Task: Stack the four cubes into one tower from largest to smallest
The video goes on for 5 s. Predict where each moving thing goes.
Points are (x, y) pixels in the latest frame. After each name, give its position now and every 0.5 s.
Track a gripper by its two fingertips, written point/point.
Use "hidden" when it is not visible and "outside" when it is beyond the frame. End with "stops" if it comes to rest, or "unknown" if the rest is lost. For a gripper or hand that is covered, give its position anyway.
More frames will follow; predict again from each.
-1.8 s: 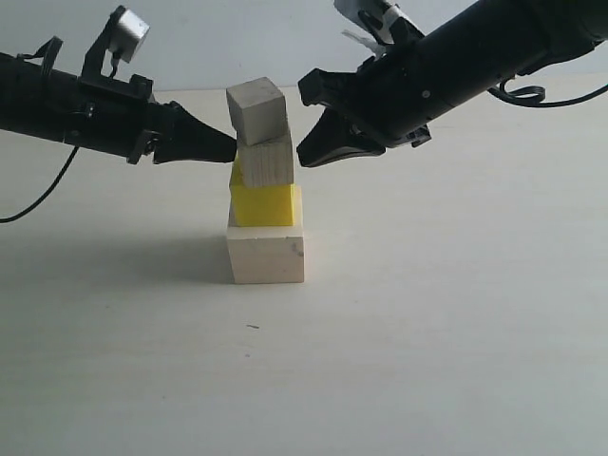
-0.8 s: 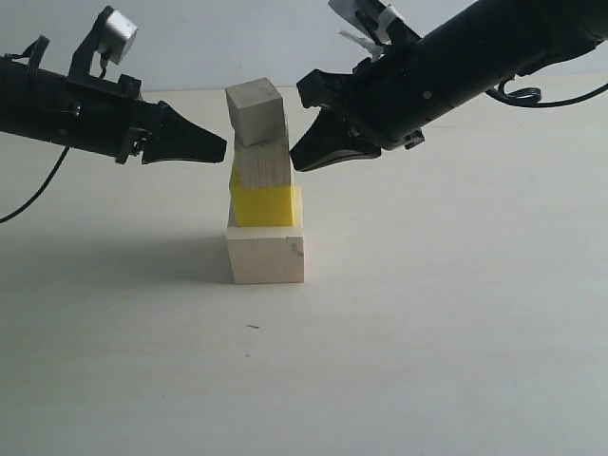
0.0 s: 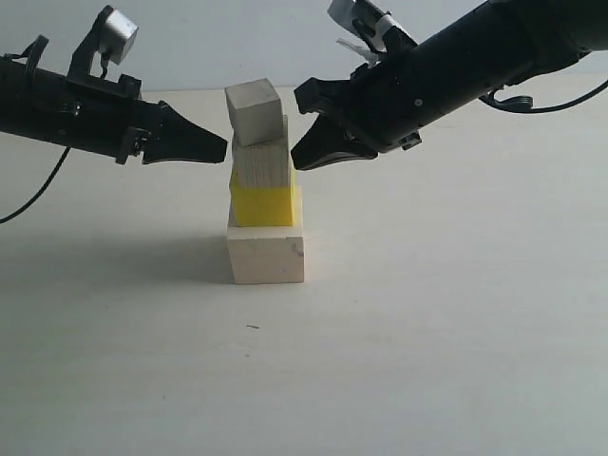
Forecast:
robot's left gripper: (229, 154)/(229, 154) (229, 154)/(229, 154) (229, 154)/(229, 154) (228, 150)/(229, 150) (221, 114)/(221, 114) (219, 113)/(219, 113) (220, 109)/(221, 109) (234, 114)/(234, 114) stops
robot's right gripper: (292, 163)/(293, 163) (290, 156)/(290, 156) (286, 146)/(286, 146) (294, 146)/(294, 146) (299, 103)/(299, 103) (293, 107)/(294, 107) (281, 104)/(281, 104) (282, 104)/(282, 104) (284, 113)/(284, 113) (281, 119)/(281, 119) (280, 121)/(281, 121)

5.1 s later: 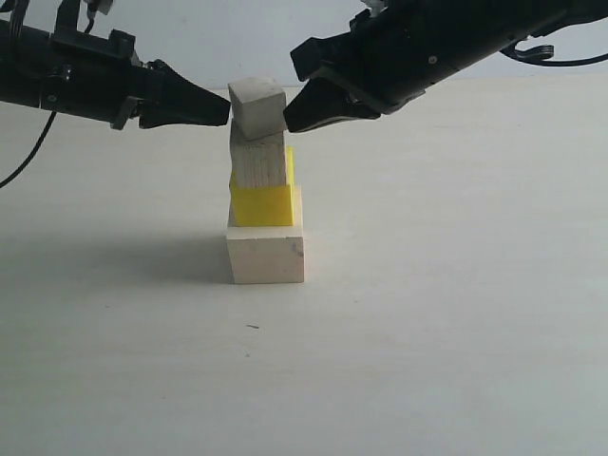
robot's left gripper: (233, 116)/(233, 116) (233, 116)/(233, 116) (233, 116)/(233, 116) (232, 115)/(233, 115) (194, 85)/(194, 85) (53, 98)/(54, 98) outside outside outside outside outside
robot's right gripper: (283, 123)/(284, 123) (296, 113)/(297, 113) (284, 121)/(284, 121) (281, 128)/(281, 128) (330, 70)/(330, 70) (460, 34)/(460, 34) outside outside outside outside outside

